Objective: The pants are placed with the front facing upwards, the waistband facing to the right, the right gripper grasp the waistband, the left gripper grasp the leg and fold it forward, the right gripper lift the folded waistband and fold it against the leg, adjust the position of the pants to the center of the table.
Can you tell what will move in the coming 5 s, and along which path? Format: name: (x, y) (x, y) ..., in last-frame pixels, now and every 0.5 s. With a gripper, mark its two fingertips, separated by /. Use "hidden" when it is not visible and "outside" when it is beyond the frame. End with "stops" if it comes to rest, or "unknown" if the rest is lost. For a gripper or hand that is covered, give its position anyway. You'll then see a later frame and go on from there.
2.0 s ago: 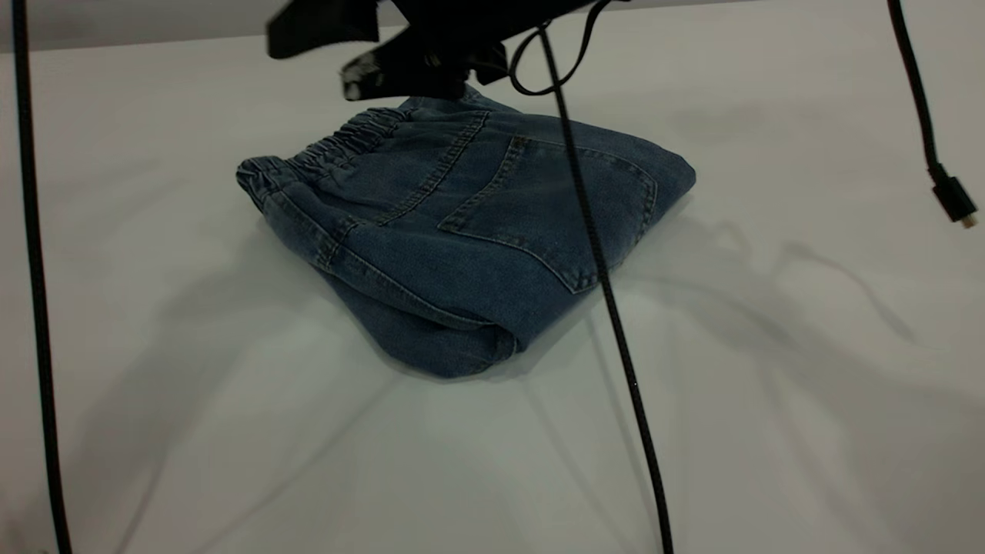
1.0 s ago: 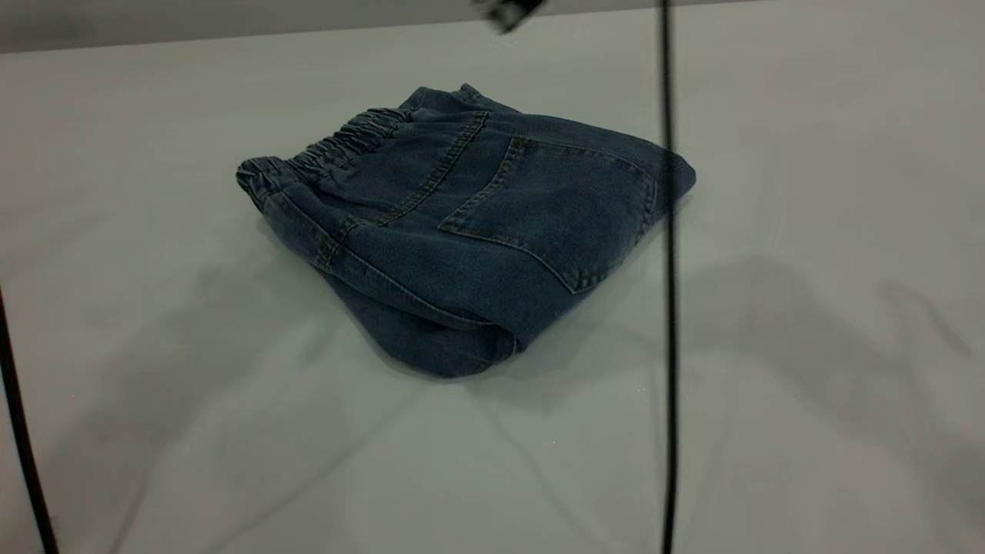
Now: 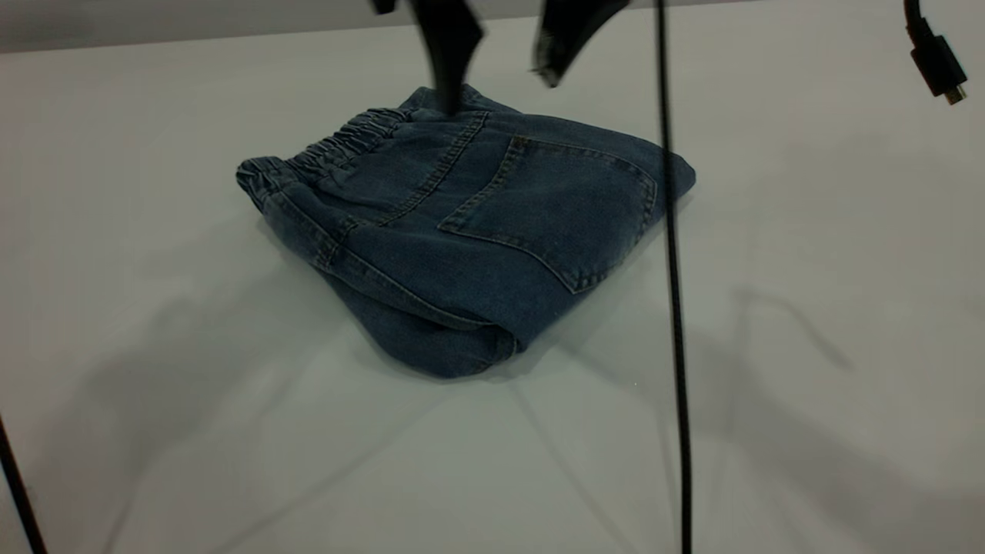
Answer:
folded blue denim pants: (466, 226) (466, 227) (466, 227) (467, 233) (468, 252) (468, 257) (468, 257) (468, 257) (465, 262) (456, 275) (456, 275)
robot's right gripper: (523, 92)/(589, 76) (442, 140)/(502, 130) (435, 166)/(491, 159) (452, 213)/(505, 197) (483, 271)/(527, 237) (443, 247)/(484, 223) (332, 182)/(385, 173) (380, 205)/(428, 203) (398, 269)/(446, 256) (417, 299)/(454, 277) (404, 201)/(444, 180)

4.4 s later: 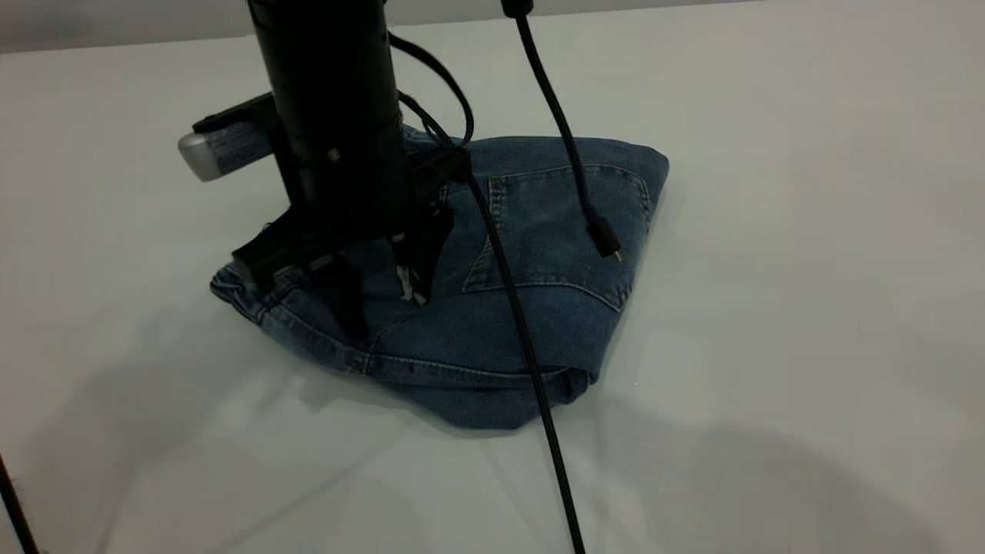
folded blue denim pants: (456, 275) (456, 275) (456, 275) (456, 275) (456, 275) (456, 275) (460, 282) (517, 293) stops
robot's right gripper: (408, 306)/(448, 284) (412, 248)/(449, 226) (365, 90)/(412, 73) (499, 163)/(551, 142) (419, 230)/(471, 228) (426, 273)/(468, 274) (461, 316)/(500, 313) (581, 352)/(619, 336) (546, 209)/(588, 192) outside outside

